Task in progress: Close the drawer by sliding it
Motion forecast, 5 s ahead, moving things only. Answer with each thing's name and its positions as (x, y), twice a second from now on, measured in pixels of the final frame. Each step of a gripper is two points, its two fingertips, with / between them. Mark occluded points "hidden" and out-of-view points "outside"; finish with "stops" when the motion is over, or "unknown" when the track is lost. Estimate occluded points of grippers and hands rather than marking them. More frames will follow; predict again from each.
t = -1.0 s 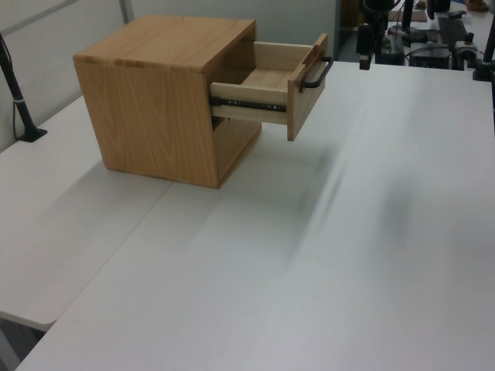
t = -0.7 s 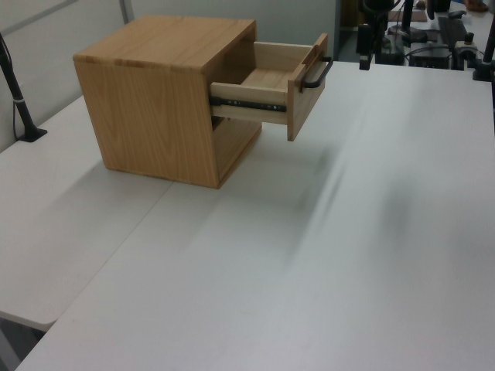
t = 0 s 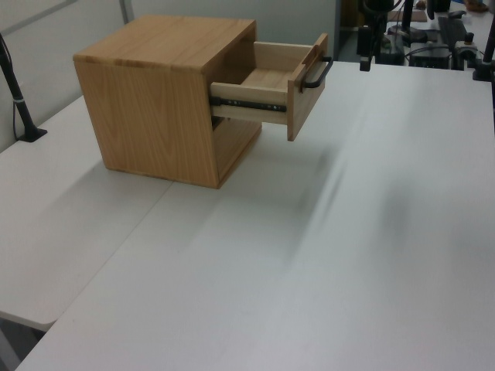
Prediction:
wooden drawer with black handle: (269, 85) (269, 85) (269, 85) (269, 85) (251, 83) (220, 79) (202, 76) stops
gripper: (374, 56)/(365, 70) (368, 74)/(367, 74) (358, 85)/(357, 85) (337, 89)/(337, 90) (311, 88)/(311, 89) (272, 79)/(272, 80) (248, 75)/(247, 75) (247, 75)/(247, 75) (276, 91)/(275, 92) (337, 83)/(336, 84) (376, 63)/(374, 68)

